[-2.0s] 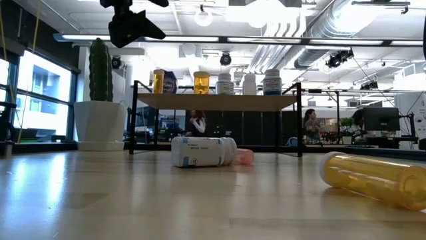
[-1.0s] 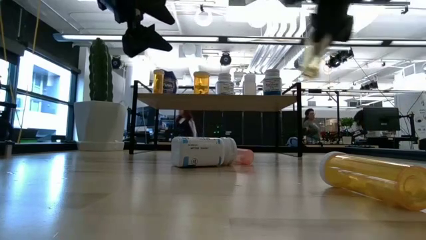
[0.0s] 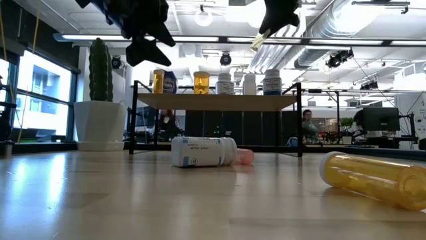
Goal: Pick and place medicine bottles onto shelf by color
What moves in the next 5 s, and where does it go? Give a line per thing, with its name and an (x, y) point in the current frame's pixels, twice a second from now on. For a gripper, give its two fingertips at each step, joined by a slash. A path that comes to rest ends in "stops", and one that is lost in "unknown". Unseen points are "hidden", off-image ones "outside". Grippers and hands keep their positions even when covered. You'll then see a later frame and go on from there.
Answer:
pale yellow bottle: (262, 38) (266, 52) (268, 66) (270, 79) (270, 81) stops
robot's left gripper: (170, 65)/(174, 47) (170, 69)/(175, 52) (169, 69)/(176, 52) (169, 69)/(176, 52) (169, 69)/(176, 52) (169, 69)/(176, 52) (169, 69)/(176, 52) (169, 69)/(176, 52) (156, 73)/(162, 58) (103, 83)/(95, 69) (77, 77)/(62, 59)
robot's right gripper: (261, 34)/(264, 38) (266, 47)/(268, 50) (270, 63)/(271, 65) (270, 76)/(271, 78) (270, 79)/(270, 81) (270, 80)/(271, 82) (270, 80)/(271, 82) (259, 62)/(261, 65) (259, 47)/(263, 52) (258, 14)/(264, 26) (284, 4)/(295, 21)

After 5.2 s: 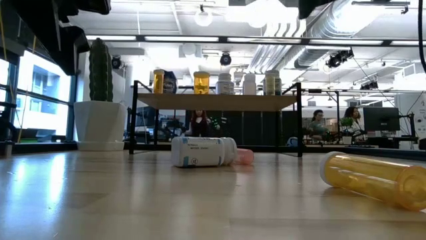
slim orange pill bottle: (375, 180) (375, 180) (375, 180) (375, 180) (376, 180) (376, 174) (349, 142) (253, 76) (213, 33) (207, 3) (211, 5)
robot's left gripper: (72, 76)/(57, 57) (66, 74)/(50, 53) (68, 74)/(52, 54) (70, 74)/(55, 54) (72, 75)/(58, 55) (73, 74)/(59, 55) (73, 75)/(59, 55) (73, 74)/(59, 55) (75, 73)/(59, 54) (85, 31)/outside (107, 15)/outside
robot's right gripper: outside/(303, 19) (301, 39)/(324, 62) (296, 86)/(332, 108) (320, 147)/(360, 164) (329, 174)/(366, 186) (345, 182)/(366, 188) (310, 142)/(326, 151) (229, 67)/(240, 79) (192, 22)/(199, 34) outside outside

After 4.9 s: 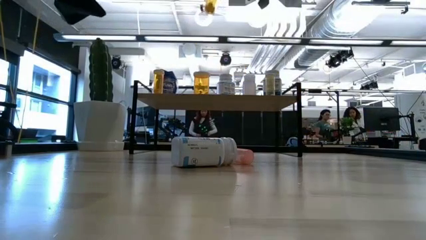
slim orange pill bottle: (210, 3) (214, 22) (199, 44) (182, 62) (183, 76) (186, 81) stops
robot's left gripper: (104, 15)/outside (129, 3)/outside (132, 2)/outside (132, 2)/outside (132, 2)/outside (133, 2)/outside (133, 3)/outside (133, 2)/outside (132, 3)/outside (116, 23)/(113, 6) (84, 52)/(76, 36)
robot's right gripper: outside (209, 13)/(213, 16) (199, 45)/(205, 47) (177, 49)/(183, 52) (178, 66)/(184, 67) (182, 74)/(187, 75) (183, 76)/(188, 77) (181, 76)/(190, 77) (178, 64)/(187, 66) (174, 46)/(184, 49) (191, 52)/(201, 57)

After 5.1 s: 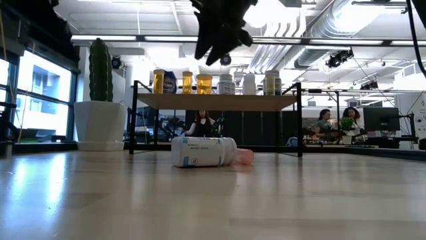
pink bottle: (238, 157) (238, 157) (238, 157) (239, 157) (243, 157) (244, 157) (245, 157) (248, 156) (255, 156) (255, 156) (259, 156)
robot's left gripper: (79, 60)/(71, 44) (84, 74)/(77, 53) (99, 76)/(101, 58) (104, 80)/(111, 63) (105, 80)/(112, 63) (105, 80)/(112, 63) (102, 82)/(107, 63) (99, 82)/(100, 64) (96, 82)/(93, 64) stops
robot's right gripper: (198, 58)/(207, 63) (219, 98)/(230, 105) (216, 110)/(226, 117) (220, 144)/(230, 147) (224, 158)/(233, 160) (233, 160)/(240, 161) (227, 148)/(238, 150) (231, 148)/(247, 151) (248, 150)/(266, 150) (244, 153)/(264, 154) (249, 161)/(259, 161)

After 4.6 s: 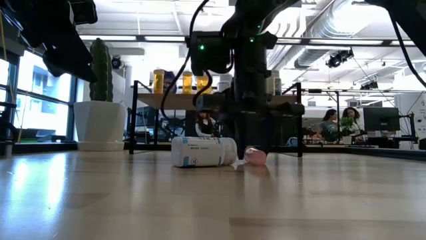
pink bottle: (255, 156) (260, 156) (226, 92) (193, 32) (180, 4) (182, 1) (185, 2) (186, 4) (186, 8) (186, 20) (185, 32)
robot's left gripper: (97, 82)/(92, 65) (96, 82)/(90, 65) (109, 77)/(103, 57) (147, 48)/(144, 21) (168, 23)/outside (182, 19)/outside (191, 25)/(193, 6) (191, 18)/(192, 8) (192, 19)/(193, 11) (191, 31)/(192, 24) (188, 46)/(190, 41)
robot's right gripper: (244, 156)/(264, 157) (250, 160)/(258, 160) (224, 108)/(232, 111) (190, 33)/(196, 39) outside outside/(177, 2) outside/(180, 3) outside/(181, 4) outside/(181, 8) (186, 6)/(189, 25) (188, 8)/(188, 25)

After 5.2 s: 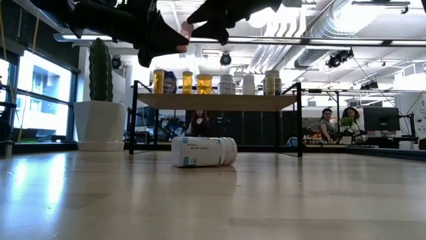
pink bottle: (184, 37) (185, 32) (186, 28) (187, 28) (188, 28) (197, 25) (221, 14) (232, 38) (226, 57) (226, 71) (225, 83)
robot's left gripper: (188, 49)/(189, 44) (189, 46)/(189, 41) (190, 39)/(191, 33) (190, 39)/(191, 33) (190, 39)/(191, 33) (184, 32)/(186, 20) (176, 28)/(179, 17) (173, 31)/(178, 22) (173, 33)/(178, 24) stops
robot's right gripper: (189, 21)/(190, 34) (187, 20)/(189, 34) (185, 18)/(188, 31) (186, 19)/(187, 26) (186, 19)/(187, 25) (193, 22)/(194, 28) (217, 6)/(219, 11) (230, 36)/(231, 40) (225, 56)/(228, 59) (223, 69)/(226, 71) (223, 80)/(226, 81)

